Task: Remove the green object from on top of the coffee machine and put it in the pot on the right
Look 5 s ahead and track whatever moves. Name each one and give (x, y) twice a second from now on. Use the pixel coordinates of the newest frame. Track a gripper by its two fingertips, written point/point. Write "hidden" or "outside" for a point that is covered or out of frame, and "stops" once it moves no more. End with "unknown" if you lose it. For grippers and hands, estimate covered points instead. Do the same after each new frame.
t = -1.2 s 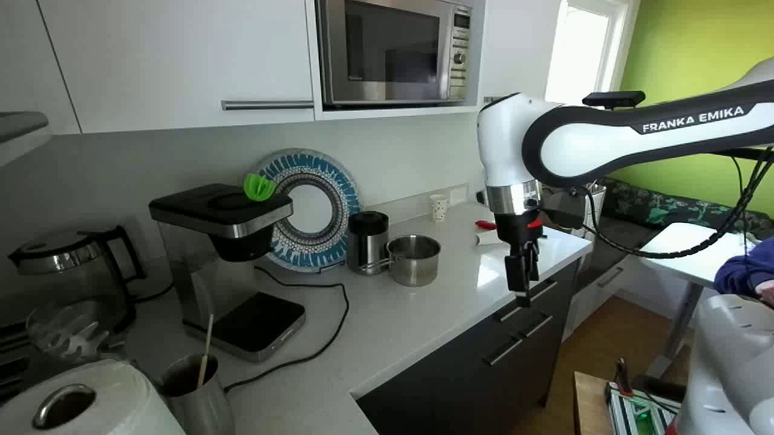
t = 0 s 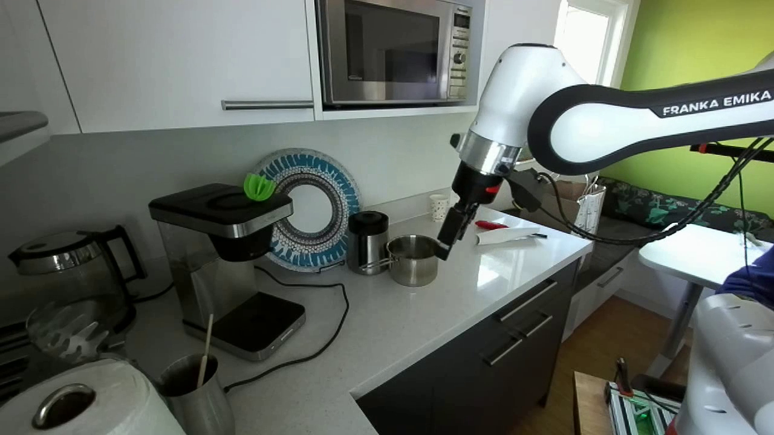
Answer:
green plastic object: (259, 187) (259, 187) (259, 187) (259, 187) (259, 187) (259, 187) (259, 187) (259, 187) (249, 182) (236, 175) (278, 176)
gripper: (457, 239)/(444, 258) (372, 174)/(347, 182) (360, 168)/(333, 172) (324, 166)/(290, 154) (300, 175)/(266, 156) (292, 173)/(260, 151) (282, 185)/(249, 162) (273, 184)/(241, 160) (250, 183)/(233, 172) (238, 176)/(226, 169) (282, 167)/(271, 160)

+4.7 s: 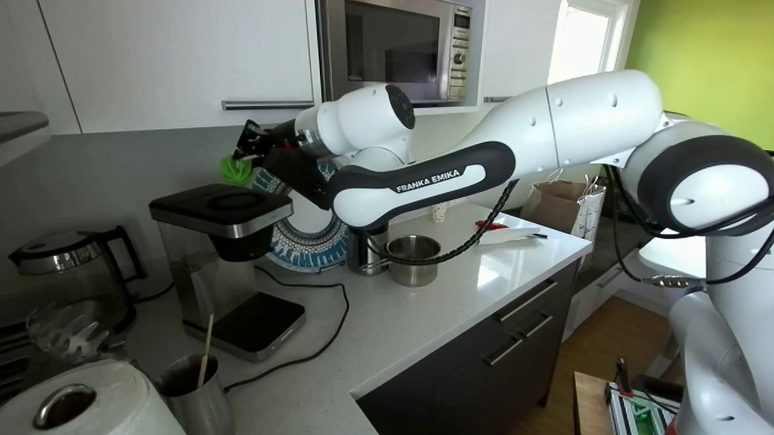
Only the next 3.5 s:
green plastic object: (236, 170) (314, 181) (379, 209) (386, 214) (405, 220) (421, 230) (423, 247) hidden
gripper: (248, 164)/(236, 156) (321, 174)/(310, 170) (385, 201)/(374, 199) (393, 207)/(382, 204) (412, 197)/(402, 194) (427, 226)/(418, 224) (427, 245)/(418, 241) (425, 240)/(404, 230)

